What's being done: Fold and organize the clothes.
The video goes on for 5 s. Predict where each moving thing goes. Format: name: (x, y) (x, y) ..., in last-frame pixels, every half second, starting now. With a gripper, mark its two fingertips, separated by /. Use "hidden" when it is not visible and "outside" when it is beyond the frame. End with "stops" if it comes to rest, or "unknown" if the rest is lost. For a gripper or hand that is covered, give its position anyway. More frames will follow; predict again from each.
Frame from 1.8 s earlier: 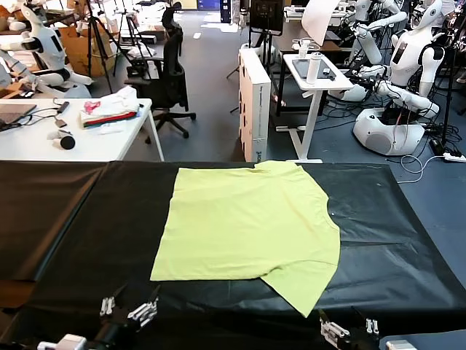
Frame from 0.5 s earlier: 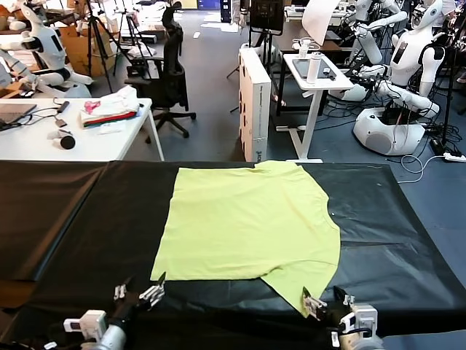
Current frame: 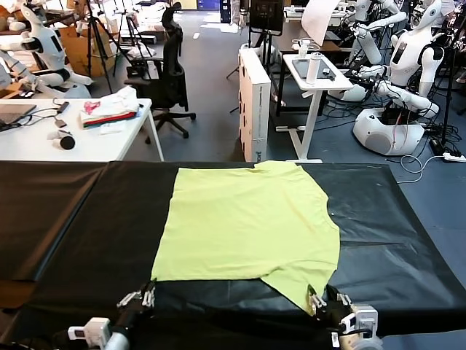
lime green T-shirt: (249, 227) (250, 232) (250, 244) (250, 230) (250, 220) (250, 219) (250, 219) (250, 219) (250, 219) (248, 223) (245, 229)
robot's left gripper: (158, 281)/(160, 281) (147, 287)/(150, 287) (142, 284)/(145, 284) (153, 234)/(155, 234) (157, 224)/(159, 223) (155, 227)/(162, 226) (142, 239)/(170, 236) (145, 256)/(174, 253) (152, 257)/(178, 254) (164, 254)/(168, 253) (153, 258)/(156, 258)
robot's right gripper: (317, 286)/(314, 286) (324, 309)/(320, 309) (319, 278)/(316, 278) (314, 235)/(312, 235) (306, 217)/(303, 218) (314, 217)/(289, 220) (340, 231)/(311, 237) (348, 249)/(319, 255) (346, 247)/(323, 253) (335, 252)/(333, 252) (339, 267)/(337, 267)

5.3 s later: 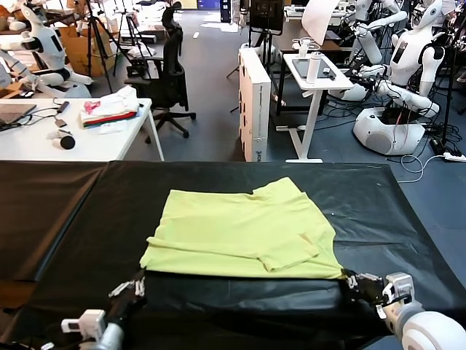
lime green T-shirt: (243, 233) (239, 244) stops
robot's left gripper: (145, 272)/(148, 272) (122, 291)/(147, 290) (117, 255)/(147, 249) (146, 213)/(169, 207) (154, 198)/(176, 193) (156, 201)/(173, 197) (164, 203)/(167, 202) (151, 196)/(163, 193) (158, 198)/(179, 193) (170, 196)/(172, 195) (164, 192)/(166, 191)
robot's right gripper: (336, 278)/(333, 279) (339, 266)/(312, 273) (340, 205)/(312, 209) (317, 190)/(293, 192) (309, 193)/(286, 196) (301, 194)/(286, 196) (294, 196)/(292, 197) (294, 196)/(292, 196) (295, 195)/(293, 195) (296, 195)/(293, 196) (297, 185)/(295, 185)

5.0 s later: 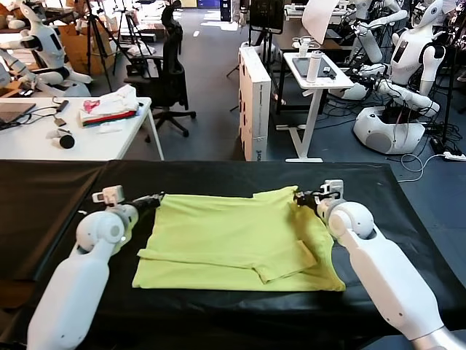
lime green T-shirt: (239, 242) (240, 243) (239, 254) stops
robot's left gripper: (164, 192)/(166, 191) (161, 198)/(163, 198) (159, 225)/(161, 224) (146, 250)/(148, 249) (144, 256)/(146, 256) (140, 262)/(149, 260) (121, 251)/(147, 245) (140, 229)/(164, 223) (145, 233)/(168, 227) (153, 231)/(163, 229) (157, 231)/(159, 230)
robot's right gripper: (298, 185)/(296, 185) (304, 198)/(302, 199) (305, 231)/(303, 232) (307, 237)/(305, 237) (307, 244)/(305, 244) (307, 244)/(303, 245) (323, 222)/(297, 227) (332, 222)/(306, 224) (332, 226)/(306, 226) (325, 229)/(310, 229) (323, 226)/(320, 226)

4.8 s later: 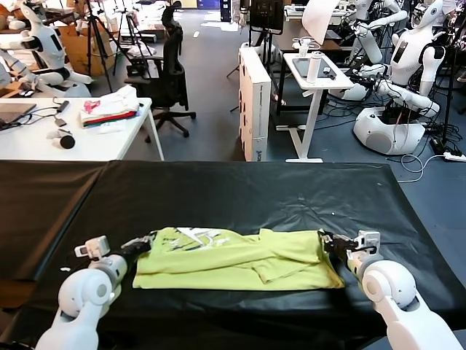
lime green T-shirt: (238, 260) (237, 256) (237, 256) (237, 256) (237, 256) (237, 256) (237, 256) (237, 256) (232, 254) (192, 252) (186, 251)
robot's left gripper: (157, 232)/(161, 231) (151, 231)/(153, 231) (134, 226)/(157, 220) (129, 237)/(148, 232) (127, 250)/(146, 244) (139, 255)/(156, 250) (147, 258)/(164, 252) (151, 257)/(163, 253) (154, 250)/(156, 249) (107, 236)/(110, 235) (127, 235)/(130, 234)
robot's right gripper: (319, 229)/(317, 229) (322, 227)/(320, 227) (328, 206)/(303, 208) (337, 204)/(310, 216) (347, 214)/(319, 226) (347, 215)/(319, 227) (344, 216)/(317, 228) (342, 217)/(314, 229) (340, 217)/(312, 230) (336, 215)/(309, 227) (334, 218)/(306, 230)

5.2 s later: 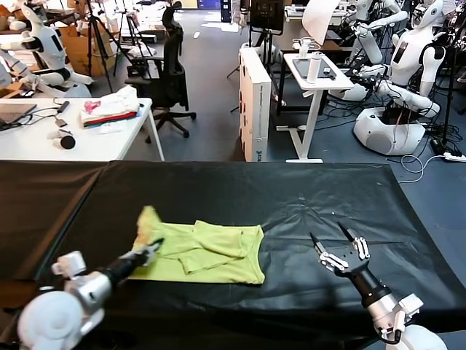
lime green T-shirt: (197, 252) (209, 251) (214, 252) stops
robot's left gripper: (163, 240)/(166, 239) (220, 240)/(222, 240) (239, 248)/(241, 248) (244, 250)/(248, 249) (251, 261)/(269, 255) (230, 243)/(250, 238) (187, 229)/(209, 224) (184, 232)/(206, 228) (189, 238)/(211, 234) (191, 241)/(213, 236) (192, 244)/(214, 239)
robot's right gripper: (337, 222)/(309, 233) (338, 227)/(310, 237) (338, 228)/(310, 238) (336, 230)/(308, 240) (322, 230)/(296, 243) (294, 234)/(270, 251) (255, 250)/(238, 283) (248, 259)/(233, 292) (236, 265)/(224, 288) (234, 271)/(232, 273) (251, 266)/(249, 270)

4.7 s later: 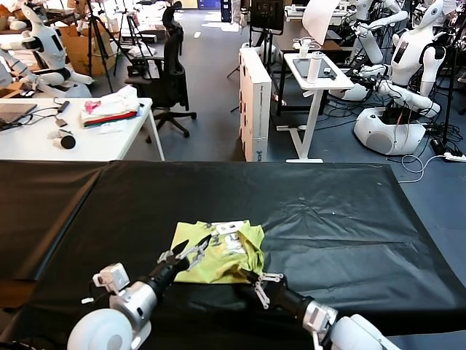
lime green T-shirt: (216, 253) (216, 253) (217, 253) (217, 253) (217, 253) (217, 253) (217, 253) (214, 253) (209, 253) (204, 252) (126, 242)
robot's left gripper: (191, 242)/(213, 238) (191, 245)/(213, 240) (191, 247)/(213, 242) (191, 250)/(214, 246) (190, 252)/(212, 248) (182, 239)/(204, 239) (168, 234)/(191, 234) (168, 246)/(190, 242) (176, 246)/(185, 244) (168, 241)/(170, 241) (96, 223)/(100, 222)
robot's right gripper: (240, 269)/(239, 271) (255, 262)/(246, 282) (270, 232)/(249, 256) (269, 227)/(246, 245) (296, 216)/(271, 230) (318, 215)/(291, 226) (362, 227)/(331, 232) (364, 230)/(333, 235) (360, 228)/(329, 234) (356, 229)/(326, 235) (347, 230)/(318, 236)

